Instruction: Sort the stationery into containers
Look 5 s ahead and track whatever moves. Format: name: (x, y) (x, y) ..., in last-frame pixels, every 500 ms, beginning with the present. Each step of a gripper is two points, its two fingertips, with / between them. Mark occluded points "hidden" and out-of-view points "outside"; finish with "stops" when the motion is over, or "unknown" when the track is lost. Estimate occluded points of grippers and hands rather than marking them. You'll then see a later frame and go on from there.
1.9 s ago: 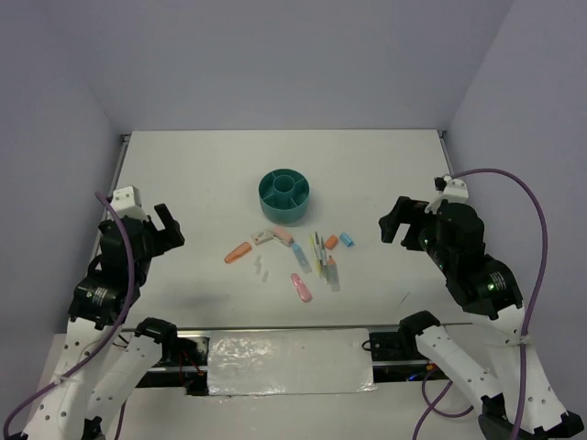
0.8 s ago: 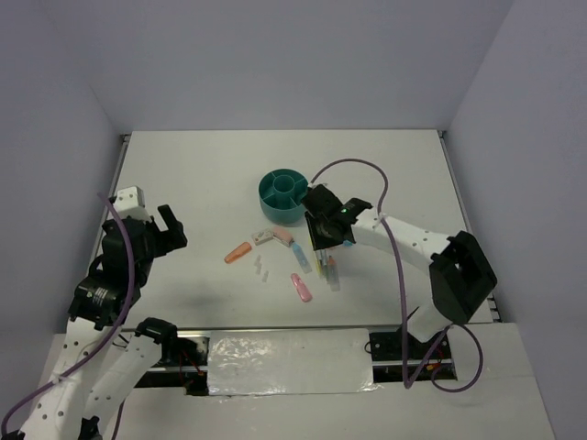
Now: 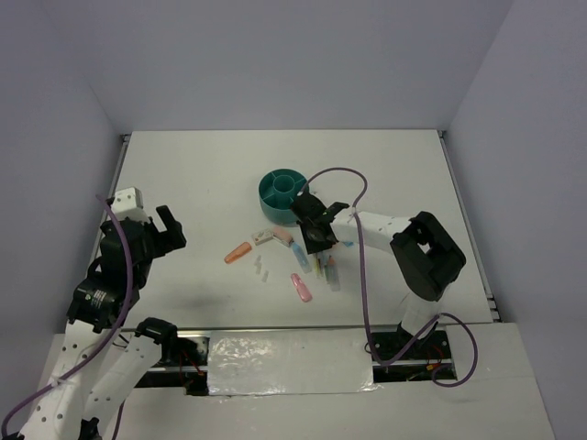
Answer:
yellow pen: (315, 256) (314, 256) (314, 255) (314, 255) (315, 255) (315, 255) (321, 237) (344, 240) (347, 242) (348, 242) (323, 254)
clear pen cap: (265, 276) (265, 276) (265, 276) (265, 276) (265, 276) (265, 276) (265, 276) hidden hidden hidden (280, 202)
robot's left gripper: (145, 233)/(180, 223) (145, 233)/(180, 223) (146, 233)/(182, 223) (147, 233)/(182, 223) (147, 232)/(183, 223) (150, 233)/(186, 224) (214, 240)/(244, 238) (256, 268)/(273, 271) (262, 271)/(274, 273) (267, 273)/(270, 273) (287, 236)/(287, 236)
robot's right gripper: (312, 251)/(319, 249) (313, 250)/(318, 249) (313, 253)/(319, 251) (310, 249)/(316, 248) (310, 251)/(317, 250) (310, 253)/(315, 252) (321, 234)/(321, 234) (345, 235)/(345, 235) (347, 238)/(347, 238) (348, 237)/(348, 237) (329, 248)/(329, 248)

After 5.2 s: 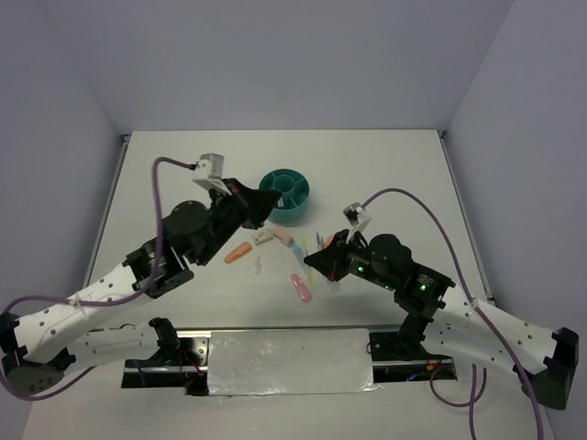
yellow pen: (307, 262) (293, 251) (295, 245) (296, 242) (297, 239) (298, 237) (296, 236) (294, 236) (292, 234) (290, 229) (288, 217)
clear pen cap: (280, 202) (292, 203) (293, 206) (294, 207) (294, 207) (294, 206) (293, 205) (291, 204) (287, 203) (281, 202) (280, 191)
robot's left gripper: (281, 193)/(281, 193) (290, 195)/(290, 195) (291, 198)/(291, 198) (294, 200)/(294, 200) (292, 203)/(301, 206) (299, 211)/(301, 212) (299, 216)/(303, 220) (290, 200)/(299, 209) (292, 204)/(292, 204) (286, 198)/(287, 198) (284, 199)/(285, 199)
robot's right gripper: (306, 258)/(306, 258) (291, 249)/(291, 249) (294, 242)/(294, 242) (295, 234)/(295, 234) (296, 230)/(296, 230) (291, 230)/(295, 227) (284, 230)/(285, 229) (283, 232)/(284, 230) (280, 233)/(281, 230) (277, 221)/(278, 219) (278, 222)/(280, 220)

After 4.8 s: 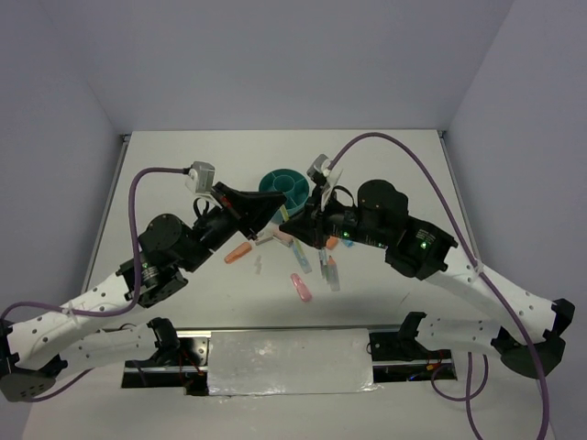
yellow pen: (291, 228) (285, 205) (283, 173) (281, 159) (280, 165) (282, 172) (283, 179) stops
blue and clear pen: (320, 253) (320, 253) (320, 253) (320, 253) (320, 253) (320, 253) (320, 253) (320, 253) (320, 253) (319, 254) (323, 238)
clear pen cap: (282, 202) (278, 179) (279, 151) (278, 138) (278, 145) (280, 156) (282, 164) stops
robot's left gripper: (288, 201)/(288, 201) (247, 180)/(283, 181) (186, 193)/(224, 194) (208, 228)/(242, 237) (214, 231)/(248, 240) (229, 249)/(261, 256) (216, 254)/(249, 252) (217, 253)/(250, 254) (217, 257)/(250, 260) (217, 259)/(250, 262) (236, 259)/(264, 261)
robot's right gripper: (279, 222)/(281, 220) (274, 207)/(276, 205) (280, 158)/(283, 157) (273, 146)/(275, 144) (275, 163)/(281, 160) (276, 162)/(303, 154) (301, 227)/(316, 224) (313, 246)/(325, 244) (313, 249)/(323, 248) (314, 251)/(320, 250) (318, 233)/(320, 233)

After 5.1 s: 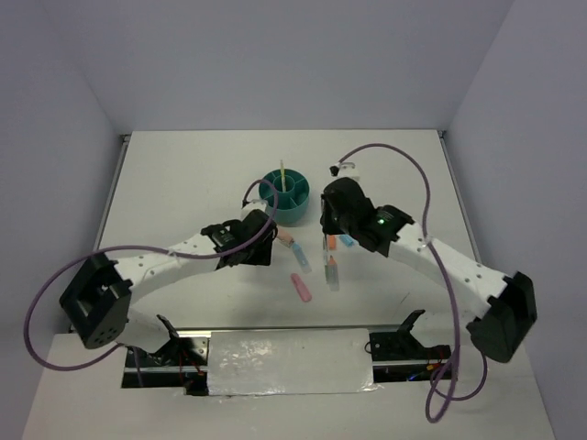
blue and clear pen: (325, 232) (331, 233) (330, 237) (318, 242) (288, 266) (273, 258) (270, 256) (269, 255) (271, 255) (270, 253) (268, 247)
clear pen cap: hidden hidden hidden hidden (253, 210) (261, 216) stops
robot's left gripper: (244, 254)/(266, 256) (248, 253)/(262, 254) (252, 256)/(263, 257) (255, 254)/(257, 254) (247, 202)/(249, 202) (258, 206)/(259, 206) (259, 209)/(260, 209) stops
robot's right gripper: (323, 220)/(325, 220) (331, 228)/(333, 227) (328, 233)/(331, 233) (326, 233)/(328, 233) (285, 270)/(286, 269) (271, 256)/(272, 255) (266, 253)/(267, 251) (266, 253)/(268, 251) (268, 252)/(269, 251) (267, 251)/(269, 250) (265, 241)/(266, 240)

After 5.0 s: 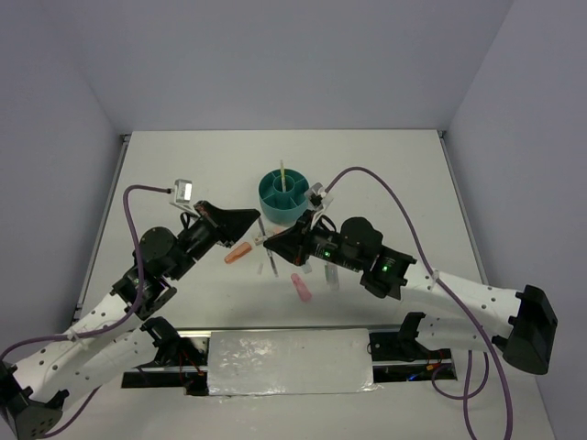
blue and clear pen: (268, 247) (265, 241) (263, 235) (261, 236) (261, 235) (261, 234) (258, 227) (256, 216) (282, 189) (283, 157) (286, 169)
clear pen cap: (260, 219) (260, 215) (253, 206) (254, 207) (254, 207) (253, 206) (251, 202) (249, 191) (280, 168) (282, 137) (285, 147)
robot's left gripper: (258, 212)/(259, 212) (258, 206)/(261, 207) (265, 217)/(266, 217) (266, 218)/(267, 219) (251, 191)/(268, 207) (256, 199)/(268, 205) (259, 197)/(260, 198) (256, 195)/(257, 195) (184, 166)/(218, 155) (217, 249)/(248, 250) (220, 248)/(251, 248)
robot's right gripper: (265, 240)/(266, 239) (261, 236)/(263, 234) (259, 231)/(260, 230) (250, 239)/(250, 238) (249, 239)/(250, 237) (249, 240)/(251, 237) (245, 230)/(247, 227) (247, 228)/(248, 225) (276, 189)/(278, 187) (275, 154)/(277, 152) (277, 167)/(280, 165)

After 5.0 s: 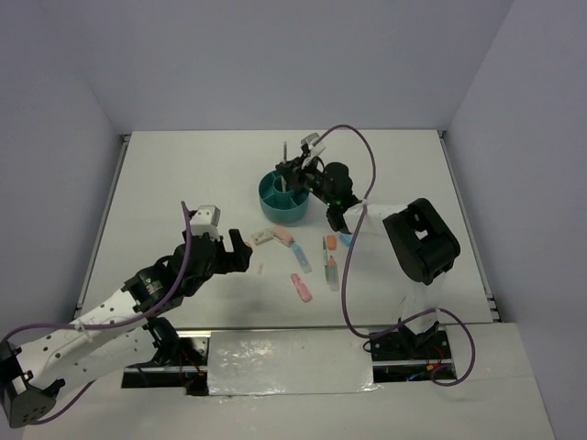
blue and clear pen: (285, 167) (290, 185) stops
clear pen cap: (285, 147) hidden (300, 179) stops
robot's left gripper: (220, 248)/(251, 248) (224, 251)/(254, 252) (224, 253)/(255, 252) (224, 258)/(256, 258) (224, 258)/(255, 259) (224, 258)/(255, 260) (226, 259)/(258, 261) (226, 259)/(258, 261) (227, 260)/(258, 263) (230, 261)/(261, 264) (244, 264)/(268, 267)
robot's right gripper: (278, 165)/(280, 164) (273, 173)/(294, 161) (314, 206)/(329, 207) (318, 248)/(330, 247) (317, 251)/(326, 251) (318, 250)/(325, 250) (320, 245)/(327, 244) (321, 250)/(329, 249) (322, 253)/(329, 252) (314, 254)/(317, 254) (320, 240)/(323, 240)

